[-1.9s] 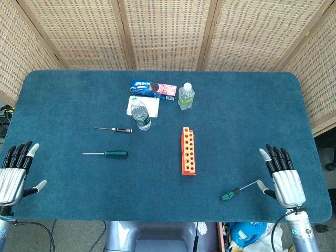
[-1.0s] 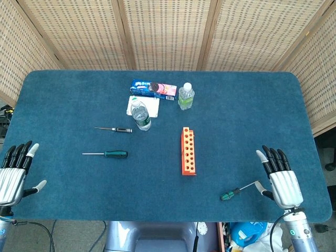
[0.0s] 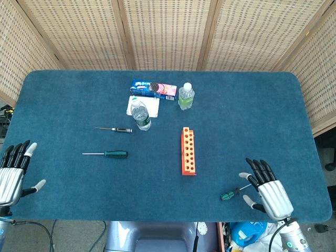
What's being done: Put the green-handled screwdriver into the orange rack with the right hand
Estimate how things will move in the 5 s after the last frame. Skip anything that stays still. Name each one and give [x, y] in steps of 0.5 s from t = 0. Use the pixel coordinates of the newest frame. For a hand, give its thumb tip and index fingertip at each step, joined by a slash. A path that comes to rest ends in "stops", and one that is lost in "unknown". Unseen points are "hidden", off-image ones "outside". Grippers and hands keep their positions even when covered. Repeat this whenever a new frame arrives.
green and black screwdriver: [236, 192] [236, 192] [236, 192] [236, 192] [236, 192] [236, 192] [236, 192] [233, 190] [230, 178] [229, 165] [224, 152]
right robot hand: [244, 196]/[240, 175] [227, 206]/[221, 190] [225, 204]/[220, 189] [225, 202]/[221, 189] [226, 201]/[223, 190] [227, 200]/[224, 190] [226, 200]/[224, 192] [224, 198]/[222, 189] [221, 185]/[222, 176] [222, 172]/[225, 162] [219, 158]/[223, 148]

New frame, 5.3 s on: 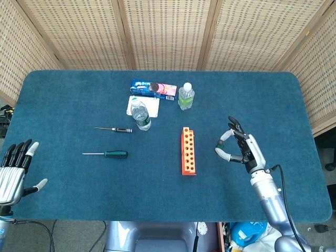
green and black screwdriver: [220, 144] [210, 142] [200, 140] [192, 136] [187, 135] [186, 135] [187, 134] [187, 133] [189, 132] [192, 134] [193, 137]
right robot hand: [216, 149]/[222, 139] [208, 142]/[214, 132] [199, 140]/[205, 131] [190, 137]/[196, 127] [185, 135]/[190, 125] [184, 135]/[189, 125] [184, 134]/[190, 125] [185, 133]/[191, 124] [187, 132]/[192, 123] [191, 133]/[196, 125] [191, 137]/[196, 128]

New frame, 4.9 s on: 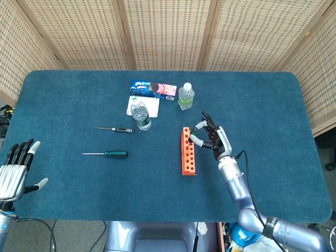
green and black screwdriver: [193, 136] [192, 141] [191, 146] [191, 147] [191, 148] [191, 148] [191, 148] [190, 149] stops
right robot hand: [191, 136]/[196, 127] [192, 142]/[196, 133] [191, 146]/[195, 138] [192, 147]/[195, 137] [193, 149]/[195, 134] [193, 151]/[195, 134] [190, 153]/[192, 135] [186, 156]/[186, 138] [185, 158]/[185, 140] [188, 158]/[188, 139] [207, 161]/[207, 138]

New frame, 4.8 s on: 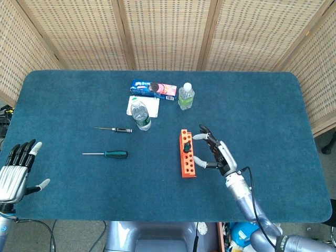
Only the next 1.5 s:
right robot hand: [194, 157]/[193, 138] [226, 166]/[228, 140] [256, 175]/[258, 146] [262, 178]/[266, 148]

